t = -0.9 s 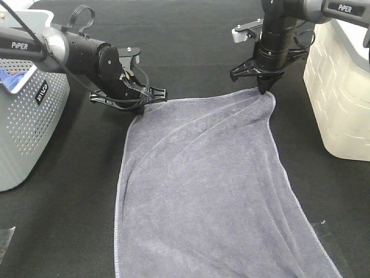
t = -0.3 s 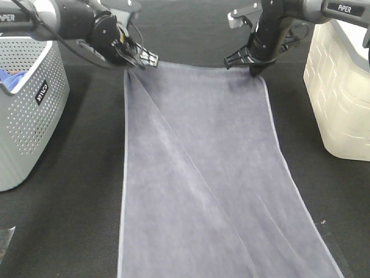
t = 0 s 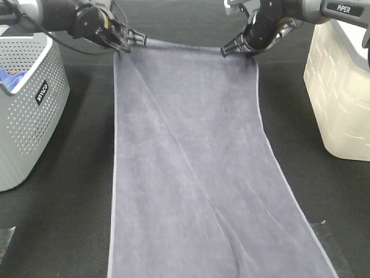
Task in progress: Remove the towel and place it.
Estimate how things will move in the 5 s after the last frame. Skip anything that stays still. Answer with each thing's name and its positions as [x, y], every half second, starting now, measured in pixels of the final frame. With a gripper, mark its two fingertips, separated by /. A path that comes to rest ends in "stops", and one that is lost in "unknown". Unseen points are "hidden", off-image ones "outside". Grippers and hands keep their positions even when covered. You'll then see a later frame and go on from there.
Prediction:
grey towel: [202, 180] [204, 172] [205, 173] [204, 178] [205, 184] stops
left gripper: [122, 53]/[126, 51] [129, 42]/[132, 38] [134, 44]/[137, 41] [135, 54]/[137, 50] [134, 59]/[135, 44] [134, 39]/[131, 20] outside outside outside outside outside
right gripper: [247, 57]/[251, 58] [246, 33]/[249, 34] [245, 37]/[248, 39] [242, 51]/[245, 54] [236, 49]/[242, 64] [240, 33]/[247, 51] [245, 5]/[253, 21] [258, 0]/[266, 5] outside outside outside

